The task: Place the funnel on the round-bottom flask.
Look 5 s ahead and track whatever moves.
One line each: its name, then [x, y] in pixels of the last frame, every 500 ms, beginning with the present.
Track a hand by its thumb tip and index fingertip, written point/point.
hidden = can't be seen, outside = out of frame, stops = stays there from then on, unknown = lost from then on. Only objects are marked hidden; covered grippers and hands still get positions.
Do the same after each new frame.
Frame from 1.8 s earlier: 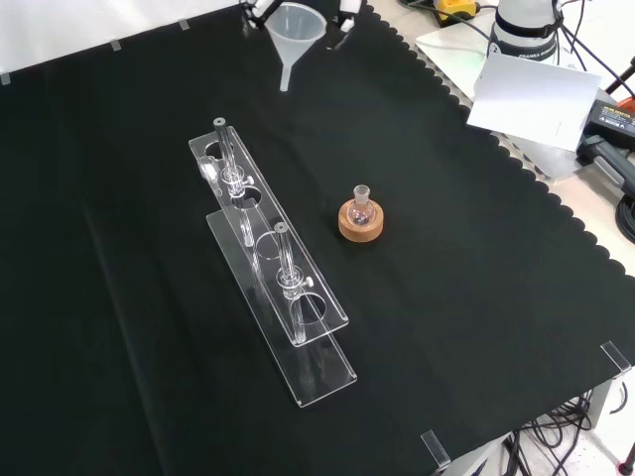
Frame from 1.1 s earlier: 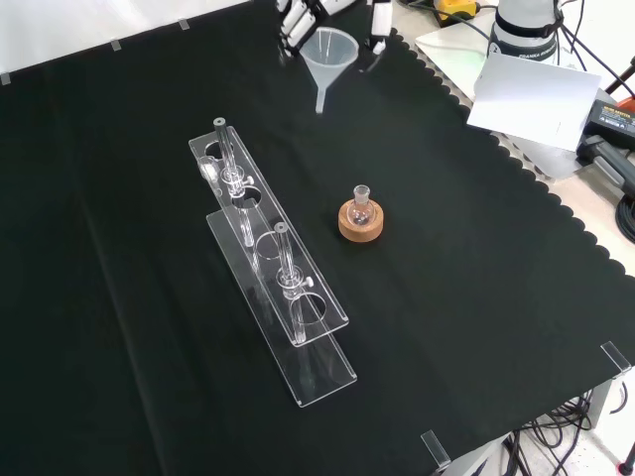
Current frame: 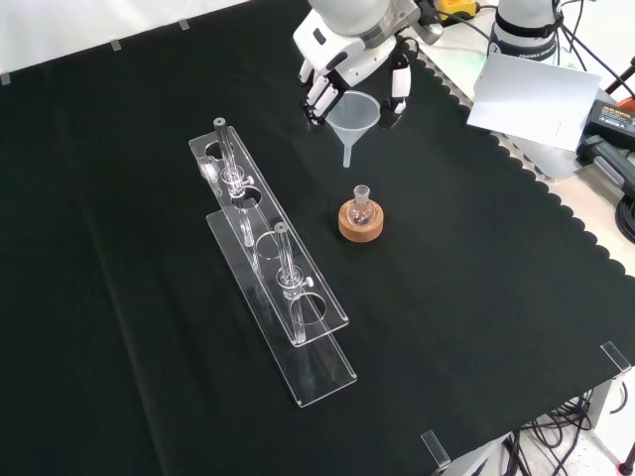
translucent plastic funnel: [351, 122] [355, 136] [362, 140] [369, 142] [371, 140] [384, 137] [392, 132] [373, 136] [371, 143] stops
white robot hand: [383, 126]/[317, 124] [388, 141]/[322, 140] [395, 145]/[329, 144] [401, 146]/[336, 145] [403, 145]/[338, 144] [416, 141]/[349, 140] [426, 135]/[356, 133] [406, 142]/[338, 139] [403, 149]/[339, 147] [405, 149]/[339, 148] [405, 153]/[340, 153]

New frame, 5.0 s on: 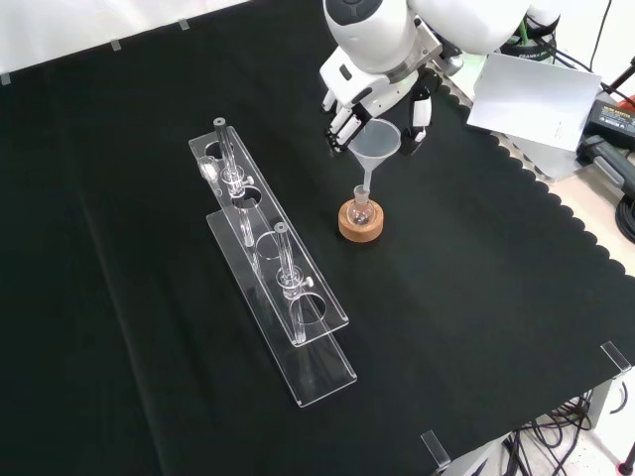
translucent plastic funnel: [373, 148] [371, 151] [369, 160] [368, 163] [366, 167] [366, 168] [365, 169] [365, 170] stops
white robot hand: [405, 153]/[340, 153] [403, 156]/[337, 156] [400, 164]/[335, 164] [398, 167]/[334, 168] [396, 170]/[333, 172] [396, 172]/[332, 173] [395, 172]/[331, 174] [395, 173]/[331, 176] [397, 175]/[332, 178] [400, 177]/[331, 181] [405, 178]/[329, 181]

